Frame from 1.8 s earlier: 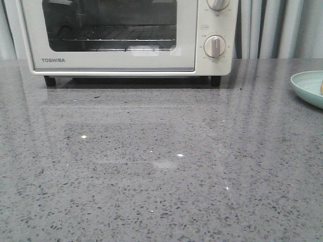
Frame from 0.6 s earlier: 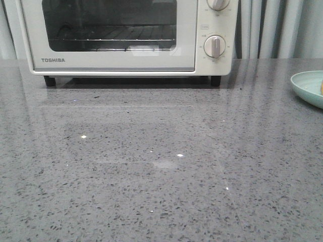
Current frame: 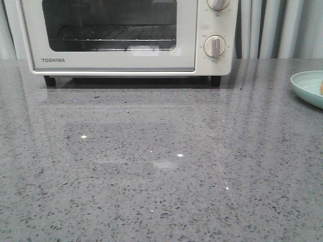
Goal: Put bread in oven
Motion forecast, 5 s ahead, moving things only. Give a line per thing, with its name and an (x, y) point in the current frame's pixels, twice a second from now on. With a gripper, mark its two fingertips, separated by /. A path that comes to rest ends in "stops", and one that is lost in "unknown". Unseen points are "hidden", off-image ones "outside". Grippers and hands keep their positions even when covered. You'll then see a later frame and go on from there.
oven door with glass window: (110, 29) (110, 29) (110, 29) (110, 29) (110, 29) (110, 29) (109, 30) (102, 54) (100, 81) (102, 89) (102, 89)

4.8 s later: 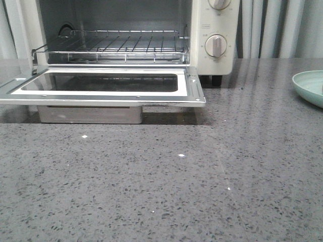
golden croissant bread: (322, 88) (322, 88) (322, 88) (321, 71) (319, 42) (316, 14) hidden hidden (175, 15) (144, 22) (132, 24)
black robot gripper: outside outside outside outside outside outside outside outside outside (140, 16)/(151, 9) (130, 21)/(141, 12)

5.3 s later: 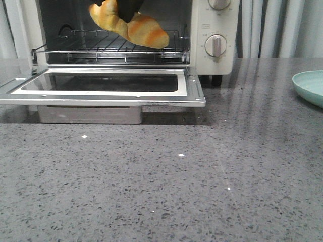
golden croissant bread: (129, 25) (121, 35) stops
black robot gripper: (127, 23)/(137, 14) (109, 32)/(136, 11) (98, 32)/(127, 10) outside outside outside outside outside outside outside outside

